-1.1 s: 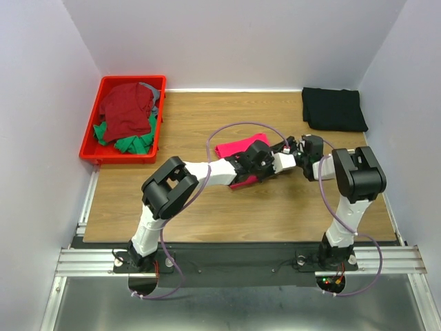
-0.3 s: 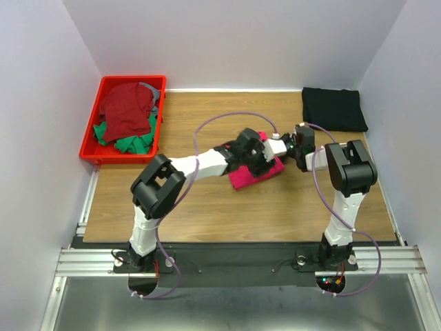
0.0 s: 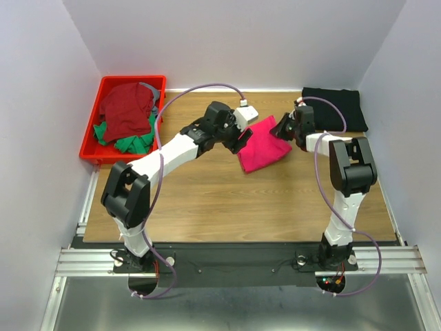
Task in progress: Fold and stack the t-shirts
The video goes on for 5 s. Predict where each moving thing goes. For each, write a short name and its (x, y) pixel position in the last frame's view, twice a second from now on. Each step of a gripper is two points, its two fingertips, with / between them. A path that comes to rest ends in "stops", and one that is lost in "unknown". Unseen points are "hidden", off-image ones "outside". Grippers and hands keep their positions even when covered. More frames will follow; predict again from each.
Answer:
pink folded t-shirt: (263, 144) (277, 122) (297, 104) (307, 97) (315, 93) (323, 91) (328, 100) (331, 103) stops
robot's left gripper: (237, 134)/(246, 145) (225, 144)/(236, 157) (223, 145)/(234, 158) (222, 147)/(233, 159) (223, 147)/(233, 160) (223, 148)/(234, 161) (223, 151)/(234, 164) (224, 152)/(234, 165) (224, 154)/(235, 166) (222, 152)/(233, 164) (212, 134)/(225, 147)
robot's right gripper: (271, 131)/(271, 131) (289, 107)/(289, 107) (311, 82)/(311, 82) (311, 81)/(311, 81) (319, 72)/(319, 72) (330, 71)/(330, 71) (339, 86)/(339, 86) (345, 87)/(345, 87) (347, 95)/(347, 95) (344, 94)/(363, 89) (347, 67)/(371, 65)

